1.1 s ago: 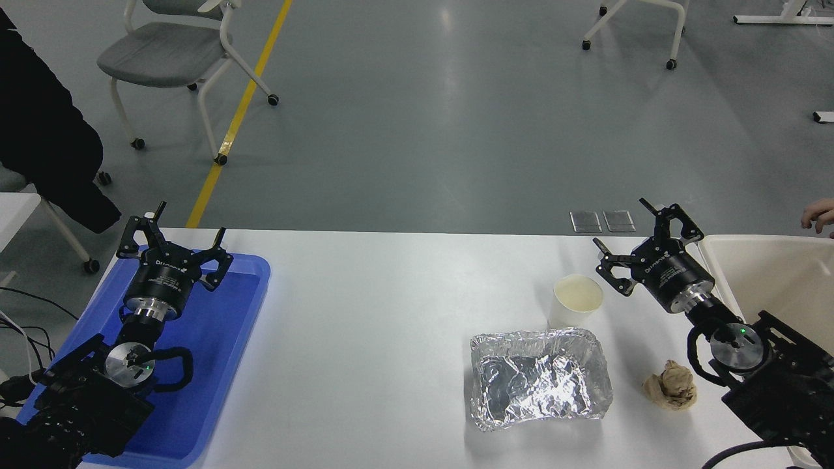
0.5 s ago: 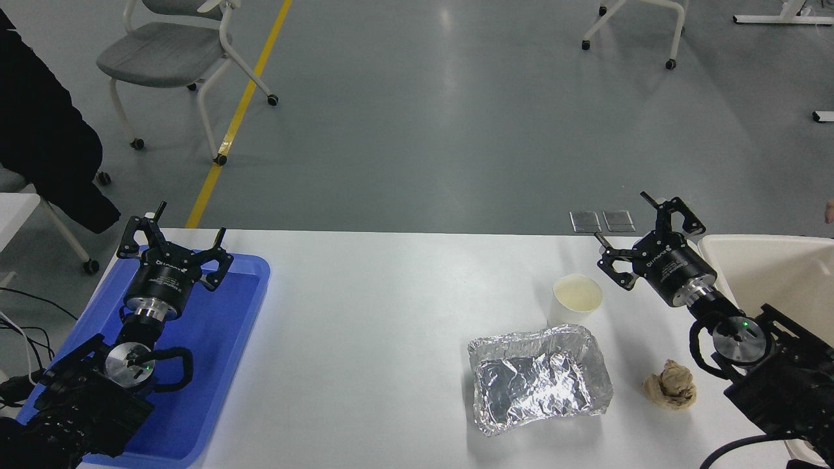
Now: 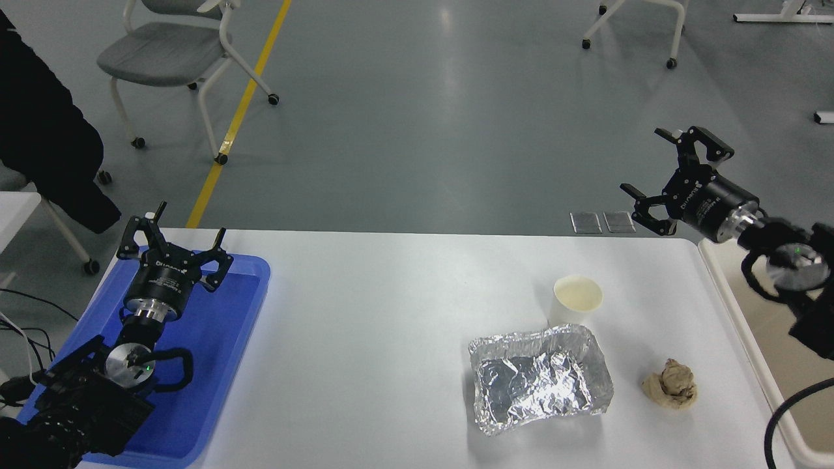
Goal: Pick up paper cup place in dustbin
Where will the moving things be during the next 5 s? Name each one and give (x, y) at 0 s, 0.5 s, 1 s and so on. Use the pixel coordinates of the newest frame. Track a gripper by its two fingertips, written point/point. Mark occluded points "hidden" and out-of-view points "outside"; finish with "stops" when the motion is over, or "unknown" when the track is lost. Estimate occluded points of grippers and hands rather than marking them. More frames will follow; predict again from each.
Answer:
white paper cup: (575, 302) (575, 302) (575, 302) (575, 302) (575, 302) (575, 302) (575, 302) (575, 302) (573, 302) (571, 283) (576, 244)
robot's right gripper: (652, 134)/(622, 184) (621, 136)/(640, 184) (604, 215)/(659, 225) (586, 255)/(651, 251) (564, 267)/(632, 262) (565, 259)/(628, 253) (576, 261)/(631, 257) (586, 286)/(637, 286) (596, 305)/(599, 305) (592, 298)/(592, 298) (601, 241)/(601, 241)

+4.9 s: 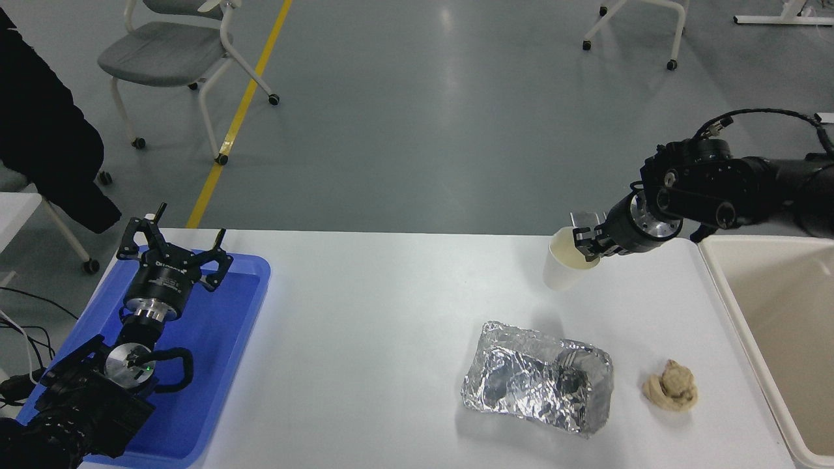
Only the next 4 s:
white paper cup: (569, 258) (602, 190) (670, 166) (804, 207) (827, 282) (803, 317) hidden hidden hidden
robot's right gripper: (593, 258)/(593, 258) (630, 183)/(630, 183) (696, 155)/(696, 155) outside outside (827, 334)/(827, 334) (797, 320)/outside (772, 254)/(830, 279) (681, 239)/(743, 241)

